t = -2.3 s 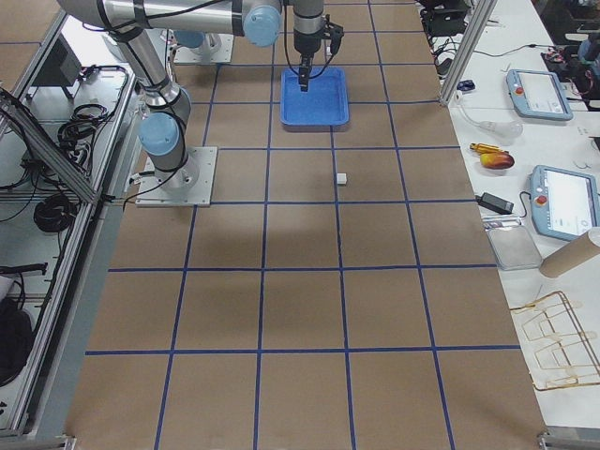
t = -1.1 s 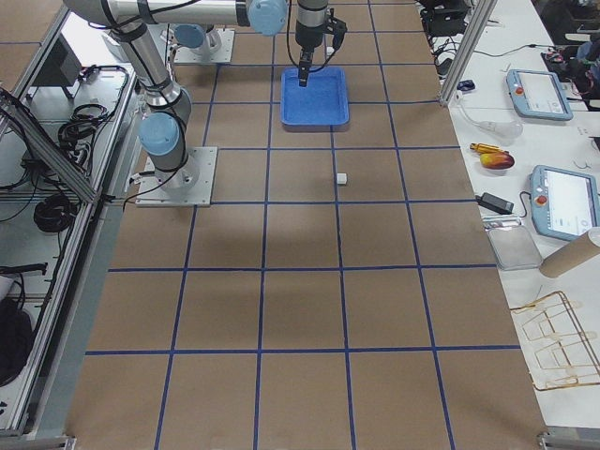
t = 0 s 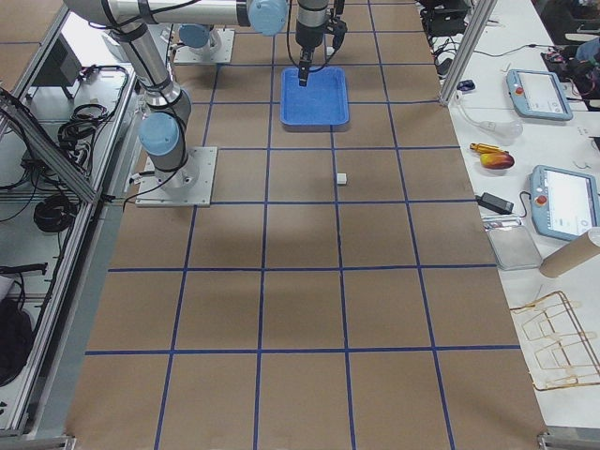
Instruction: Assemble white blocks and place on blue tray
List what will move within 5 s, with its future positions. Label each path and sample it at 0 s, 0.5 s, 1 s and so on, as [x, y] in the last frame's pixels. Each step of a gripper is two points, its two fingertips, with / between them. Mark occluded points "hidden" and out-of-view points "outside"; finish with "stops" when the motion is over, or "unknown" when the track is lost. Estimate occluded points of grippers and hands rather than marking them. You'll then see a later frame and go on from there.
white block: hidden hidden hidden hidden hidden [332, 51] [324, 67] [317, 83] [316, 88] [315, 93] [315, 96]
robot's left gripper: [335, 21]/[336, 33] [332, 34]/[334, 46] [330, 42]/[332, 54] [330, 46]/[331, 56] [329, 51]/[330, 55] [333, 48]/[333, 53] [324, 66]/[324, 71] [317, 83]/[318, 89] [316, 93]/[317, 99] [314, 94]/[316, 103] [317, 89]/[319, 101]
robot's right gripper: [308, 68]/[305, 87] [315, 90]/[321, 110] [321, 111]/[336, 132] [324, 134]/[346, 151] [330, 153]/[355, 165] [335, 169]/[361, 175] [327, 172]/[352, 175] [324, 177]/[348, 180] [326, 179]/[350, 184] stops

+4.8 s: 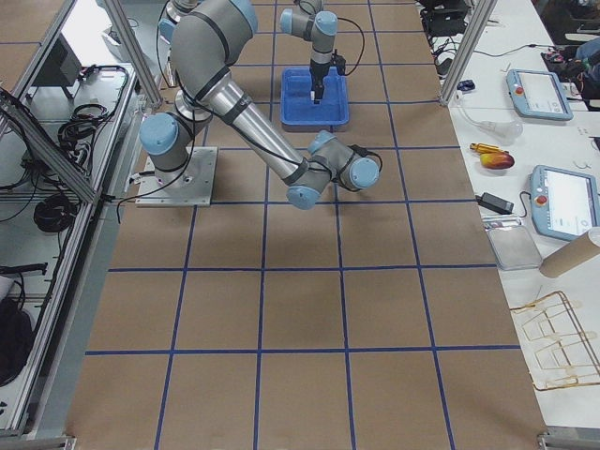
robot's left gripper: [314, 91]/[317, 103] [323, 79]/[327, 90] [325, 68]/[329, 76] [324, 68]/[329, 76] [323, 73]/[327, 79] [323, 80]/[323, 80] [321, 84]/[321, 84] [319, 86]/[319, 86] [315, 87]/[315, 87] stops
robot's right gripper: [329, 178]/[353, 181] [329, 178]/[352, 181] [328, 178]/[351, 181] [329, 178]/[349, 180] [334, 178]/[343, 179] [335, 159]/[344, 160] [332, 119]/[341, 119] [329, 100]/[338, 100] [321, 100]/[329, 101] [316, 100]/[325, 101] [315, 103]/[323, 103]

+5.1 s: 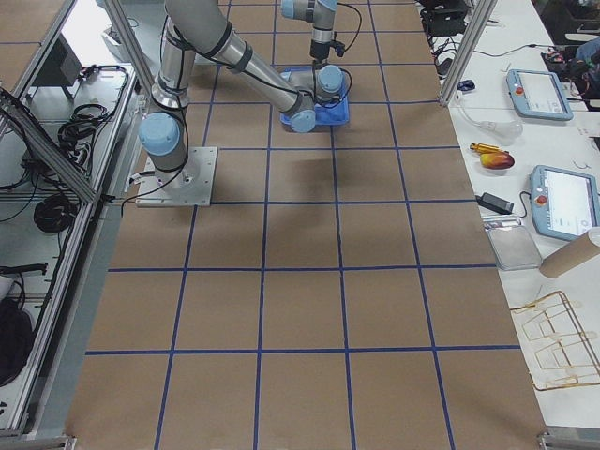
robot's left gripper: [315, 89]/[315, 89] [315, 89]/[315, 89] [315, 90]/[315, 90] [314, 90]/[314, 90] [314, 90]/[314, 90] [314, 90]/[314, 90] [314, 92]/[314, 92] [314, 92]/[314, 92] [326, 78]/[326, 78] [336, 47]/[336, 47] [331, 17]/[331, 17]
robot's right gripper: [315, 103]/[323, 103] [313, 102]/[321, 103] [312, 105]/[320, 105] [310, 103]/[318, 104] [307, 102]/[321, 104] [308, 90]/[328, 99] [317, 87]/[333, 103] [326, 83]/[333, 104] [318, 71]/[316, 91] [313, 64]/[308, 84] [312, 64]/[306, 83]

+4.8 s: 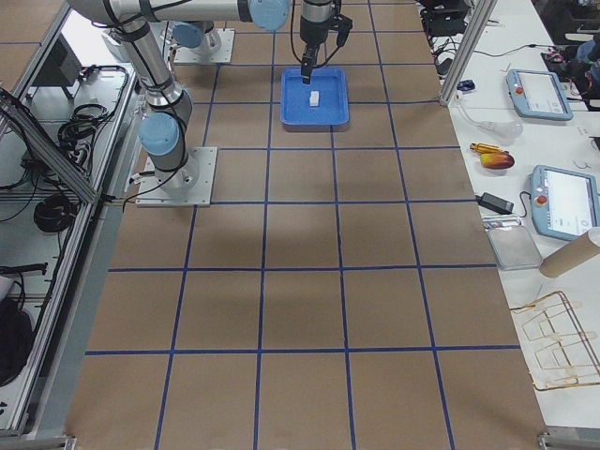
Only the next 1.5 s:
robot's left gripper: [334, 29]/[334, 29] outside outside outside

